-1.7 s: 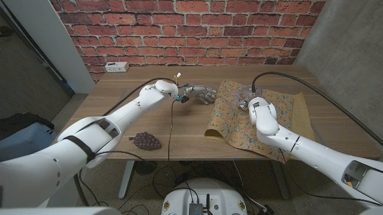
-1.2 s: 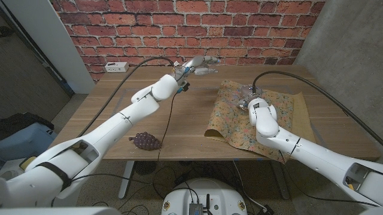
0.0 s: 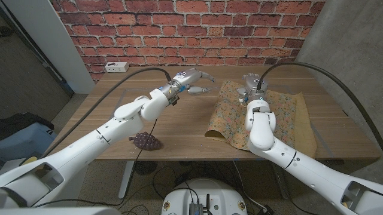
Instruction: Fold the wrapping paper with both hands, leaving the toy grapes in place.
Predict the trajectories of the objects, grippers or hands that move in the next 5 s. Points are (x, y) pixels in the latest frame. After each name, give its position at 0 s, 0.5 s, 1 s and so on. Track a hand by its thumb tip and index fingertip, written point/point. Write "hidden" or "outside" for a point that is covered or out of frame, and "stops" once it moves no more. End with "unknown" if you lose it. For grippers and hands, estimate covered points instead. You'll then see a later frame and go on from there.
floral wrapping paper: (262, 120) (262, 120) (262, 120) (263, 120) (265, 120) stops
left robot hand: (211, 90)/(214, 81) (207, 97)/(211, 89) (204, 102)/(210, 95) (201, 107)/(209, 99) (199, 113)/(209, 104) (196, 118)/(209, 109) (201, 122)/(215, 113) (207, 126)/(221, 118) (214, 126)/(225, 121) (219, 125)/(225, 122) (219, 122)/(222, 119)
right robot hand: (238, 91)/(244, 76) (235, 101)/(240, 91) (233, 109)/(237, 100) (235, 113)/(239, 104) (239, 116)/(244, 108) (243, 118)/(250, 111) (242, 118)/(248, 111) stops

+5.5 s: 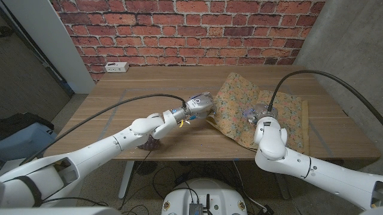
floral wrapping paper: (261, 115) (247, 108) (241, 104) (242, 104) (247, 106) (253, 107) (259, 107) (265, 108) (268, 108) (272, 107) (272, 107)
left robot hand: (214, 114)/(216, 111) (205, 103)/(208, 99) (203, 97)/(206, 93) (209, 94)/(212, 88) (223, 93)/(226, 87) (231, 93)/(235, 88) (240, 93)/(244, 88) (248, 93)/(252, 88) (250, 90)/(254, 86) (253, 87)/(257, 83) (253, 85)/(257, 82)
right robot hand: (244, 116)/(248, 109) (249, 119)/(251, 110) (245, 118)/(249, 112) (242, 122)/(247, 114) (239, 124)/(242, 115) (244, 124)/(247, 114) (249, 124)/(252, 114) (254, 123)/(257, 113) (260, 120)/(262, 111) (266, 118)/(266, 109) (273, 114)/(279, 103)

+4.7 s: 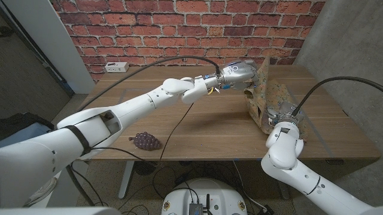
floral wrapping paper: (273, 107) (272, 107) (271, 107) (273, 109) (278, 114) (280, 118) stops
left robot hand: (254, 85)/(258, 82) (252, 85)/(257, 82) (251, 85)/(256, 82) (255, 89)/(260, 86) (267, 99)/(274, 95) (276, 105)/(288, 100) (282, 107)/(303, 103) (288, 85)/(302, 74) (275, 77)/(284, 68) (268, 83)/(278, 75) (264, 88)/(272, 83)
right robot hand: (269, 116)/(268, 108) (275, 112)/(286, 100) (282, 108)/(303, 92) (292, 108)/(324, 88) (307, 115)/(349, 92) (316, 119)/(364, 93) (320, 121)/(372, 93) (318, 119)/(366, 91) (299, 115)/(327, 89) (280, 114)/(296, 92) (269, 114)/(279, 97)

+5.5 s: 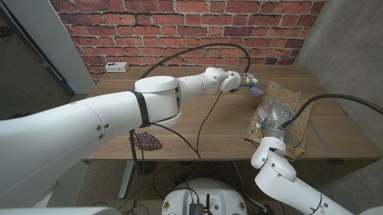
floral wrapping paper: (279, 120) (274, 119) (270, 119) (267, 118) (264, 117) (263, 117) (262, 118) (260, 118) (254, 118) (250, 118) (250, 118)
left robot hand: (260, 94)/(266, 91) (261, 94)/(268, 90) (263, 93)/(270, 90) (261, 94)/(269, 91) (257, 98)/(263, 94) (253, 102)/(259, 99) (251, 105)/(257, 102) (250, 106)/(256, 103) (249, 102)/(255, 97) (250, 99)/(254, 95) (251, 101)/(253, 100)
right robot hand: (260, 113)/(265, 102) (253, 117)/(256, 106) (245, 120)/(247, 110) (238, 122)/(238, 113) (230, 121)/(230, 113) (224, 120)/(223, 113) (225, 119)/(224, 111) (229, 118)/(229, 110) (238, 117)/(238, 109) (245, 115)/(246, 107) (249, 113)/(251, 106)

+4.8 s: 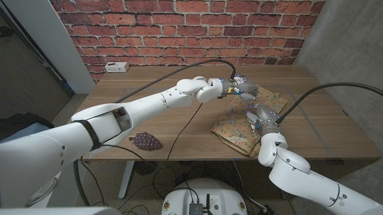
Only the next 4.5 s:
left robot hand: (253, 99)/(256, 98) (249, 104)/(249, 103) (245, 109)/(242, 109) (241, 114)/(235, 114) (238, 120)/(229, 118) (239, 120)/(229, 118) (237, 118)/(227, 117) (245, 98)/(245, 92) (235, 78)/(232, 72) (221, 69)/(223, 63)
right robot hand: (248, 113)/(250, 106) (251, 113)/(254, 105) (254, 112)/(258, 104) (256, 111)/(260, 103) (257, 110)/(260, 102) (256, 109)/(260, 102) (257, 108)/(261, 100) (257, 106)/(262, 97) (257, 100)/(260, 92) (255, 94)/(258, 87)

